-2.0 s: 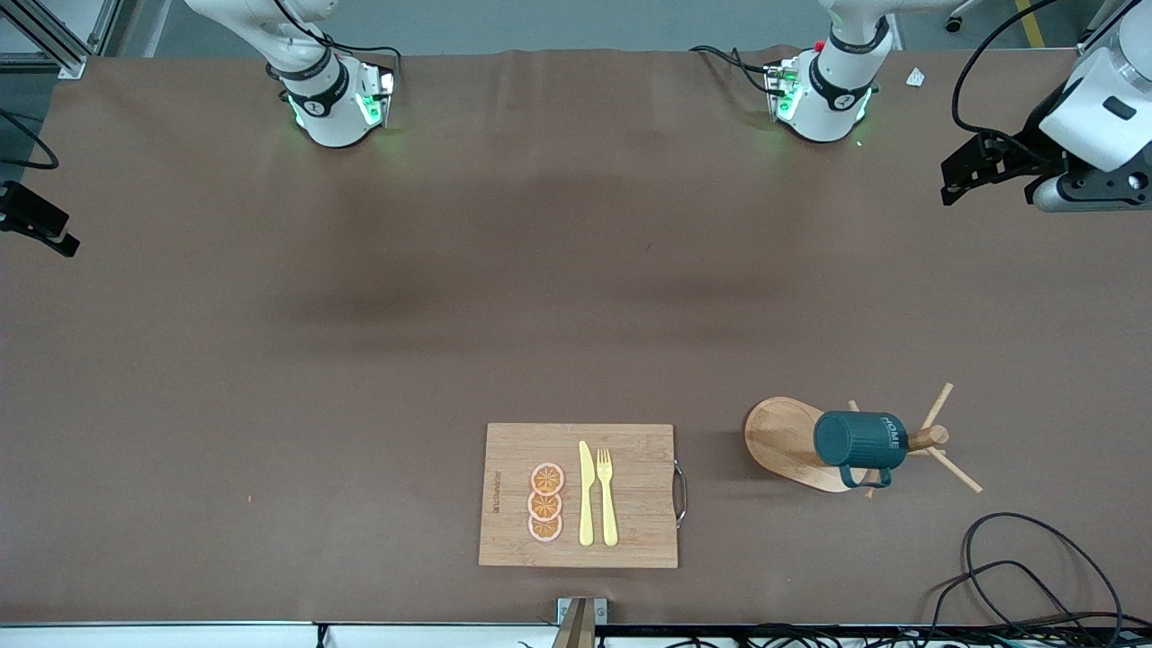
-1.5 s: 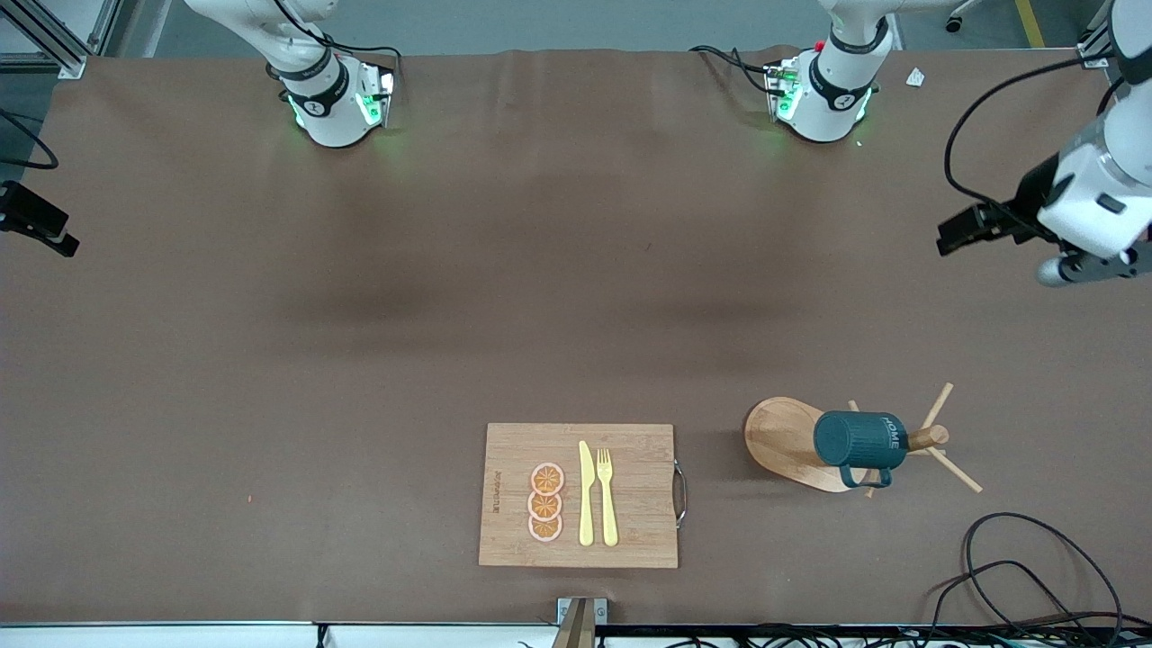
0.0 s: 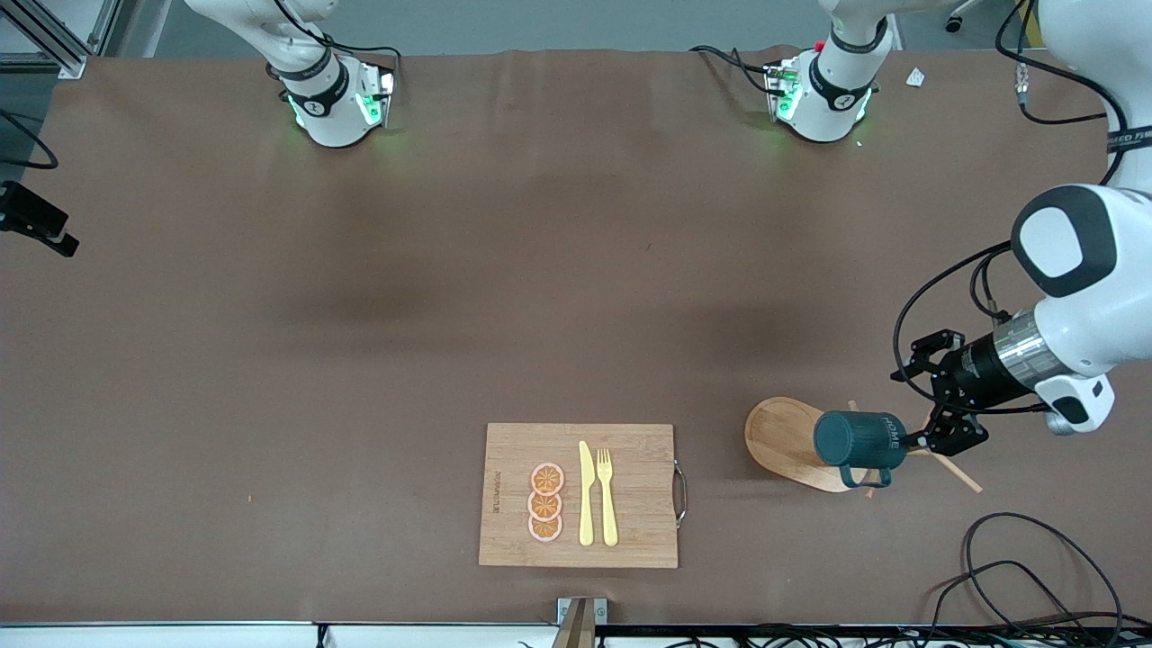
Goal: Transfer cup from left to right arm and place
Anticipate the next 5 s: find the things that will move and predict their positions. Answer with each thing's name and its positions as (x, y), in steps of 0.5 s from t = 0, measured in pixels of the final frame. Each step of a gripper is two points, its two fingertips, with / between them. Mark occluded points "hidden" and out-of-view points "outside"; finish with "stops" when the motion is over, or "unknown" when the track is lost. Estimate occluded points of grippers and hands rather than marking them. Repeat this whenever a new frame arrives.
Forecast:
dark teal cup: (860, 441) (860, 441) (860, 441) (860, 441) (860, 441) (855, 441) (824, 433) (777, 420) (715, 414) (636, 405) (568, 381)
robot's left gripper: (906, 441)/(896, 382) (896, 457)/(885, 398) (879, 466)/(871, 408) (864, 468)/(858, 410) (861, 468)/(855, 411) (860, 468)/(855, 416) (848, 467)/(844, 414) (794, 446)/(804, 397) (691, 424)/(725, 389) (602, 408)/(650, 393) (546, 380)/(591, 375)

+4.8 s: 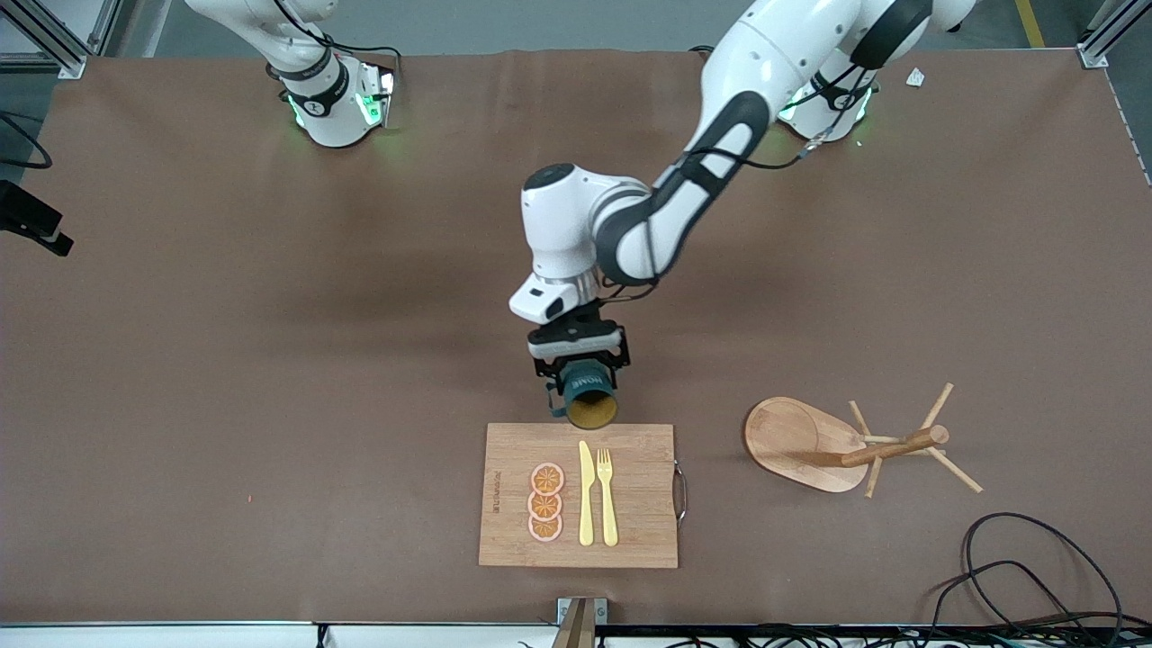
dark teal cup: (587, 394) (547, 364) (533, 349) (530, 342) stops
robot's left gripper: (564, 392)/(612, 386) (530, 363)/(572, 359) (512, 353)/(554, 349) (507, 334)/(552, 331) (495, 294)/(538, 285) (484, 258)/(524, 239) (489, 237)/(533, 210) (600, 279)/(650, 241) (770, 319)/(826, 278) (865, 343)/(929, 312) (971, 319)/(1045, 306)
robot's right gripper: outside/(65, 249) outside/(65, 249) outside/(65, 249) outside/(64, 249) outside/(66, 249) (10, 252)/(83, 256) (84, 272)/(150, 271) (187, 310)/(245, 312) (368, 325)/(417, 345) (520, 315)/(561, 341) (532, 331)/(564, 351)

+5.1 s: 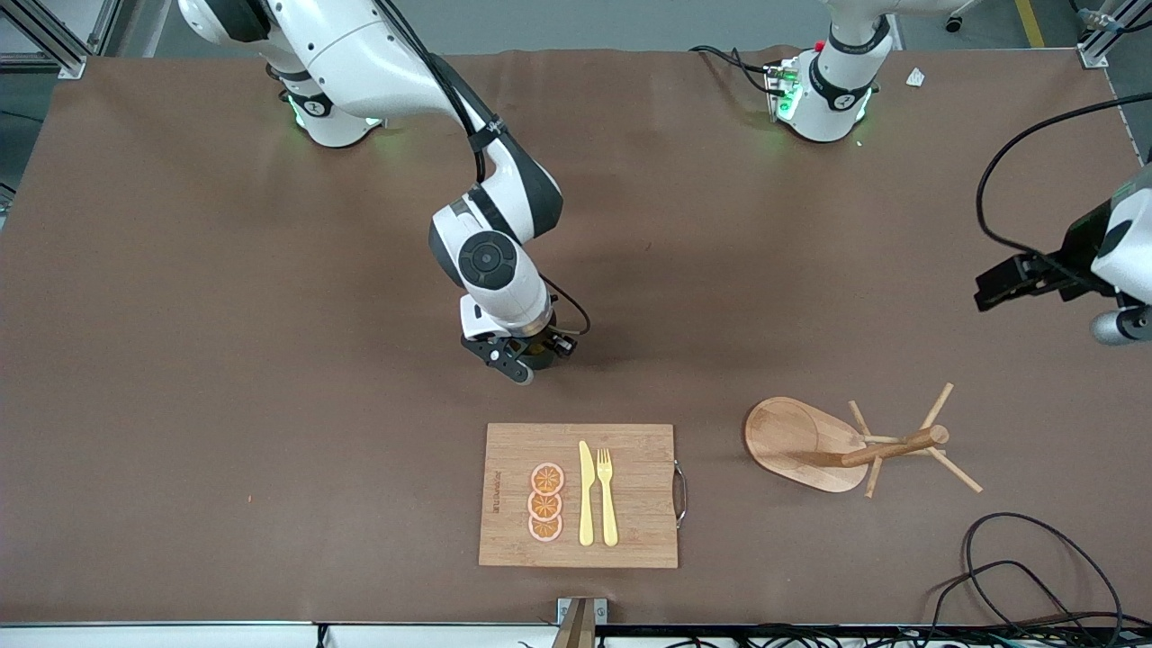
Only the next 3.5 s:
dark teal cup: (529, 340) (498, 359) (395, 405) (249, 430) (237, 433) stops
robot's left gripper: (981, 304)/(1057, 295) (1003, 248)/(1084, 246) (1000, 200)/(1083, 202) (989, 179)/(1072, 182) (987, 180)/(1069, 182) stops
robot's right gripper: (534, 335)/(561, 352) (536, 351)/(538, 352) (395, 418)/(397, 419) (258, 438)/(260, 439) (242, 439)/(247, 442) (212, 434)/(248, 451) (119, 366)/(179, 381) (48, 252)/(118, 263)

